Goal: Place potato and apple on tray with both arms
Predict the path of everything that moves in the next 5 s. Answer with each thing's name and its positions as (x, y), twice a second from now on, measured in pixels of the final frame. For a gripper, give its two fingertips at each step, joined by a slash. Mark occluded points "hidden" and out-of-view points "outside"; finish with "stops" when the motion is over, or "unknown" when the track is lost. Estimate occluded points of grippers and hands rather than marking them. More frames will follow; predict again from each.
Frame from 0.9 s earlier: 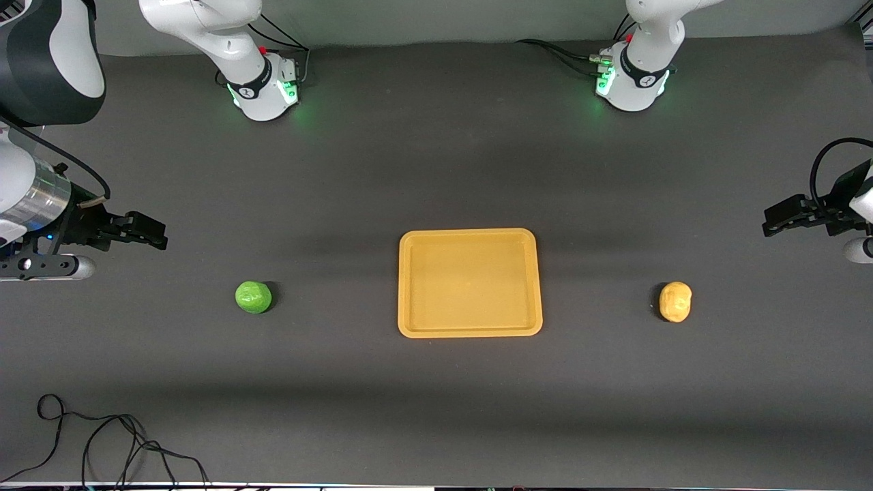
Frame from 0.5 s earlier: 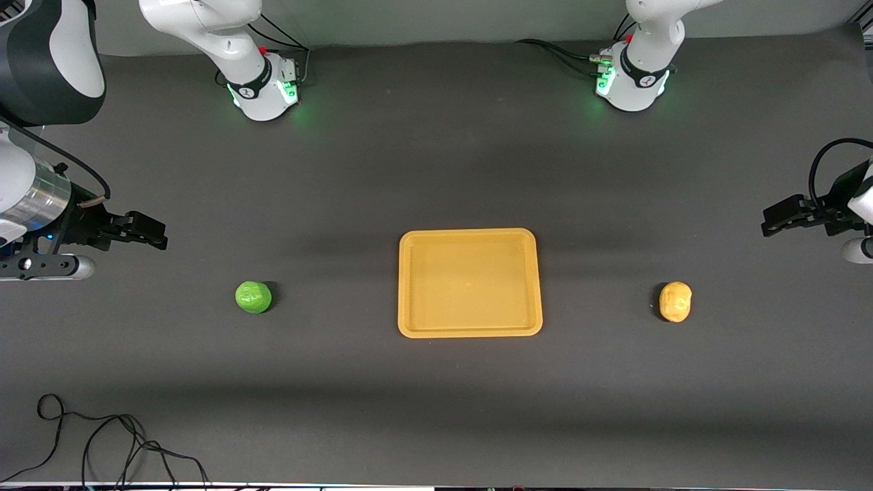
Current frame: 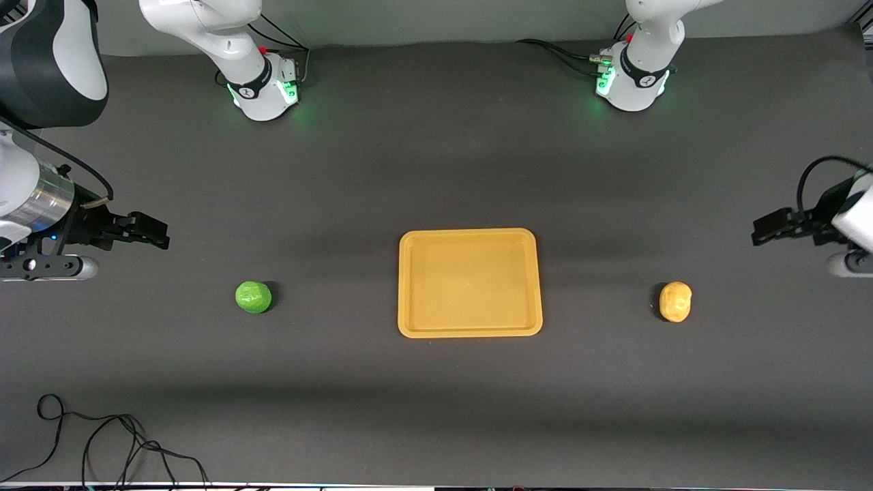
green apple: (254, 296) (254, 296) (254, 296) (254, 296) (253, 296) (247, 295) (233, 286) (222, 276) (212, 261) (212, 258) (238, 256)
yellow potato: (675, 301) (675, 301) (675, 301) (675, 301) (675, 301) (665, 297) (625, 278) (563, 266) hidden hidden hidden
robot's left gripper: (755, 242)/(812, 241) (730, 274)/(781, 275) (690, 306)/(733, 309) (668, 307)/(707, 313) (662, 306)/(695, 310) (663, 307)/(688, 310) (635, 285)/(663, 284) (550, 277)/(576, 275) (501, 274)/(525, 271) (504, 277)/(531, 275) (502, 279)/(538, 276)
robot's right gripper: (114, 245)/(165, 244) (147, 268)/(194, 267) (187, 291)/(228, 290) (217, 294)/(254, 293) (228, 300)/(262, 298) (233, 301)/(259, 300) (217, 296)/(244, 295) (203, 281)/(232, 279) (189, 263)/(219, 261) (187, 261)/(218, 259) (215, 261)/(245, 258)

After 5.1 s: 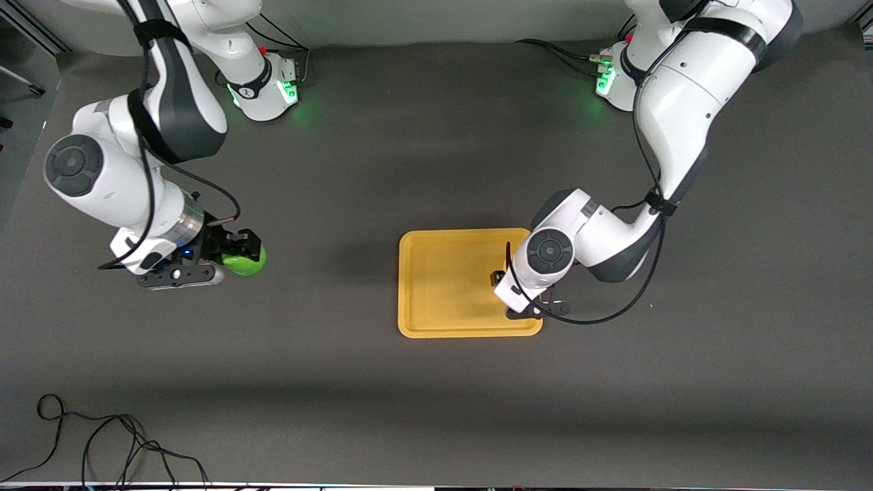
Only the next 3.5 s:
green apple: (245, 256) (296, 256) (374, 271) (413, 280) (425, 286) (437, 291) stops
robot's left gripper: (504, 282)/(541, 278) (585, 293)/(628, 286) (706, 258)/(756, 254) (737, 237)/(791, 234) (744, 231)/(800, 228) (752, 232)/(807, 227) (727, 238)/(782, 235) (742, 236)/(797, 235)
robot's right gripper: (224, 260)/(255, 257) (270, 260)/(301, 260) (373, 259)/(401, 266) (415, 289)/(440, 295) (423, 290)/(448, 296) (405, 285)/(440, 294) (312, 263)/(357, 269) (189, 265)/(237, 263)

